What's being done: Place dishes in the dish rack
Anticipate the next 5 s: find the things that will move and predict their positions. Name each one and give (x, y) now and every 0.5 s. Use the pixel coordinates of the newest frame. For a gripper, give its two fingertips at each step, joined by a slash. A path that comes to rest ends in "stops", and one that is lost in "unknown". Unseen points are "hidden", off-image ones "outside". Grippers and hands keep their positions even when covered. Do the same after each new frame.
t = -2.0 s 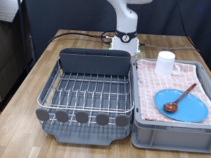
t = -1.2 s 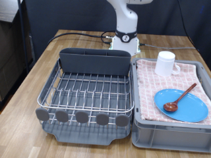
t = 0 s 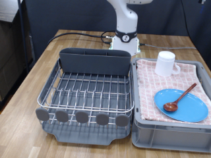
brown wooden spoon: (179, 98) (179, 98) (179, 98) (179, 98) (179, 98) (179, 98) (179, 98) (179, 98) (179, 98) (181, 99) (185, 98)
gripper: outside/(197, 3) (181, 4)/(209, 9) (181, 24)/(209, 31) (179, 52)/(205, 58) (179, 57)/(205, 64) (181, 73)/(206, 80) (178, 82)/(202, 91) (175, 89)/(198, 97) (174, 93)/(196, 101) (179, 96)/(191, 100) (185, 97)/(188, 98)

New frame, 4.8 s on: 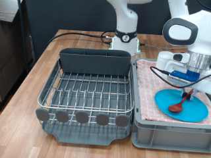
brown wooden spoon: (183, 99) (187, 95) (178, 83) (169, 71) (160, 59) (148, 51) (135, 46) (124, 42) (118, 40) (116, 42) (115, 43)
gripper: (184, 97)/(188, 99) (188, 94)/(190, 95) (191, 78)/(193, 79) (185, 68)/(187, 69) (165, 59)/(166, 61) (155, 54)/(156, 55) (138, 46)/(139, 48) (125, 43)/(125, 44) (122, 41)/(122, 42) (120, 43)/(120, 44) (119, 43)/(119, 44)

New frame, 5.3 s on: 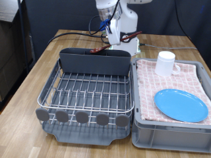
brown wooden spoon: (115, 43) (113, 43) (112, 43) (111, 44) (112, 44) (115, 43) (118, 43) (117, 41) (112, 43) (107, 46) (105, 50)
gripper: (119, 42)/(119, 43) (117, 42)/(117, 43) (114, 43)/(115, 44) (114, 44)/(114, 45) (116, 44)/(116, 45) (120, 45)/(120, 46) (123, 43)/(122, 44) (124, 40)/(124, 41) (116, 41)/(116, 42) (111, 46)/(111, 47) (109, 50)/(108, 54)

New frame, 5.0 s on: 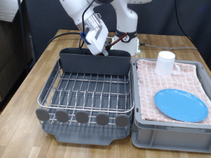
gripper: (109, 50)/(108, 54) (110, 49)/(107, 59) (115, 45)/(112, 55) (122, 33)/(118, 43) (121, 28)/(119, 38) (128, 27)/(134, 36) (136, 32)/(150, 39) (150, 39)/(169, 47) (162, 46)/(184, 55) (162, 64)/(184, 71) (158, 72)/(180, 76)

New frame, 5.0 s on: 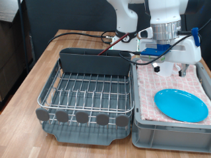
blue plate: (181, 106) (181, 106) (181, 106) (181, 106) (181, 106) (183, 106) (184, 106) (186, 106) (188, 106) (186, 105) (179, 100)
gripper: (158, 72)/(180, 76) (157, 73)/(177, 77) (157, 76)/(177, 79) (156, 81)/(175, 85) (156, 86)/(175, 89) (156, 89)/(176, 92) (157, 92)/(177, 95) (161, 93)/(174, 95) (166, 93)/(168, 94) (164, 93)/(165, 93) (159, 84)/(160, 84)

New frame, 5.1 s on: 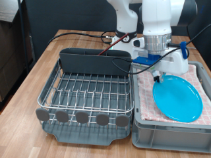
blue plate: (178, 99) (169, 89) (164, 79) (160, 70) (153, 64) (125, 50) (102, 45) (86, 43) (68, 43) (65, 49) (65, 54)
gripper: (158, 82)/(159, 82) (153, 71)/(154, 71) (150, 59)/(150, 59) (147, 48)/(147, 49) (145, 45)/(146, 45) (118, 26)/(118, 27) (97, 22)/(98, 22) (75, 18)/(76, 18) (58, 18)/(58, 19) (57, 26)/(57, 27) (57, 31)/(58, 32)

